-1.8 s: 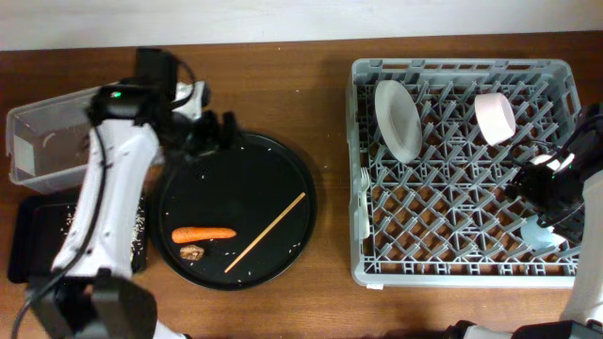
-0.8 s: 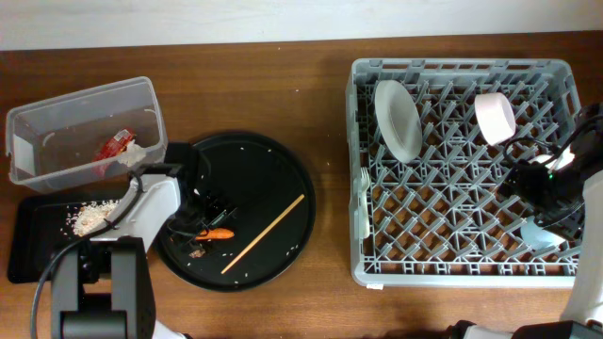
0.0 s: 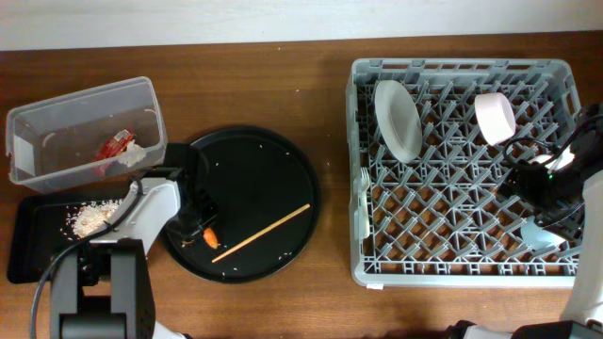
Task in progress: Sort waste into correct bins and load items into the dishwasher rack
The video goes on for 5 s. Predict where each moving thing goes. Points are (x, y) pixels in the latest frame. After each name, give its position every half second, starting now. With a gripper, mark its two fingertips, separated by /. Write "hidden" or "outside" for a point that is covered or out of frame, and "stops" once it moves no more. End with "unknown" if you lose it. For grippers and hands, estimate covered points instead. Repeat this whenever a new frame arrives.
orange carrot: (200, 221) (130, 227) (94, 238) (89, 244) (89, 243) hidden hidden hidden (89, 243) stops
brown food scrap: (186, 236) (186, 236) (186, 236) (186, 236) (186, 236) (187, 235) (184, 233) (141, 243) (97, 252) (76, 267) hidden
robot's left gripper: (202, 232)/(207, 227) (138, 234)/(145, 228) (89, 250)/(93, 242) (86, 266)/(106, 231) (171, 225)/(205, 206) (174, 243)/(207, 228) (190, 236)/(198, 233) (139, 219)/(146, 214) (70, 243)/(75, 237) (76, 250)/(88, 231) (137, 210)/(159, 195)

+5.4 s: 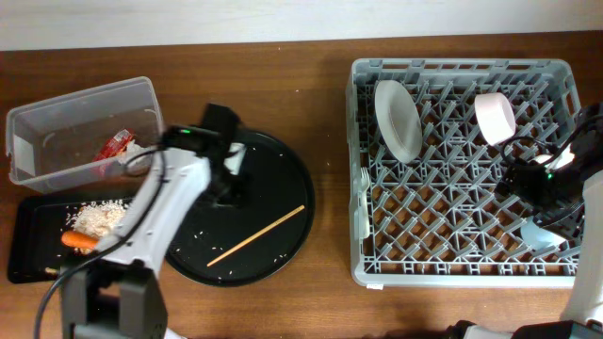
orange carrot: (89, 243) (89, 243) (73, 247) stops
brown food scrap: hidden (76, 267) (61, 272) (57, 273) (57, 273) (57, 273) (57, 273) (57, 273) hidden hidden hidden
wooden chopstick: (255, 235) (258, 242) (266, 200) (357, 195) (368, 193) (368, 196) (371, 200) stops
round black tray: (232, 207) (232, 205) (216, 219) (213, 220) (213, 219) (223, 217) (235, 213) (251, 208) stops
black rectangular bin: (78, 235) (78, 235) (62, 240) stops
robot's left gripper: (215, 204)/(248, 207) (257, 239)/(265, 242) (261, 193)/(261, 193) (373, 170)/(373, 170) (368, 177)/(368, 177) (359, 181)/(374, 181) (254, 177)/(254, 177) (326, 181)/(326, 181) (244, 159)/(251, 159) (135, 183)/(181, 169) (128, 233)/(181, 217)
robot's right gripper: (497, 195)/(541, 224) (497, 195)/(541, 224) (497, 196)/(541, 225) (497, 195)/(541, 224) (497, 195)/(541, 224) (497, 195)/(541, 224) (496, 195)/(541, 224) (496, 195)/(541, 224) (481, 190)/(527, 217) (439, 177)/(493, 180) (451, 230)/(508, 233)

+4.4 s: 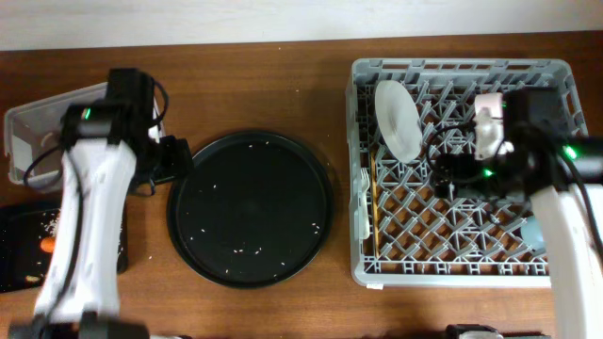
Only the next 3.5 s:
robot's left gripper: (141, 187)/(186, 174) (128, 233)/(181, 217) (128, 234)/(181, 217) (128, 235)/(182, 218) (128, 235)/(182, 218) (127, 235)/(181, 218) (150, 212)/(201, 208) (162, 215)/(212, 215)
robot's right gripper: (430, 183)/(480, 187) (451, 230)/(508, 233) (454, 238)/(511, 241) (435, 199)/(488, 196) (425, 206)/(474, 202) stops

